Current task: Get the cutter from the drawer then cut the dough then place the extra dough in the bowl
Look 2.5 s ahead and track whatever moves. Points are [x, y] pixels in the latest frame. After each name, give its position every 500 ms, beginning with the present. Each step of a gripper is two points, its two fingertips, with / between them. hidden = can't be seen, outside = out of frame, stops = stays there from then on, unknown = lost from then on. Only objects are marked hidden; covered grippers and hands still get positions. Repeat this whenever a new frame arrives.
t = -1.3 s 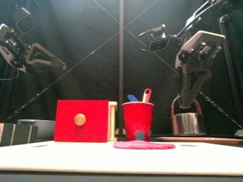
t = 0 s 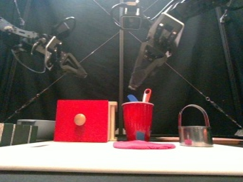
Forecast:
left gripper: [87, 75]/[84, 78] [90, 87]/[88, 89] [94, 99]/[92, 100] [93, 104]/[91, 105] [92, 106]/[90, 107] [92, 106]/[90, 107]
right gripper: [133, 89]/[130, 88] [110, 99]/[107, 97] [86, 108]/[84, 106] [74, 116]/[75, 114] [71, 122]/[74, 121] [75, 126]/[77, 125]

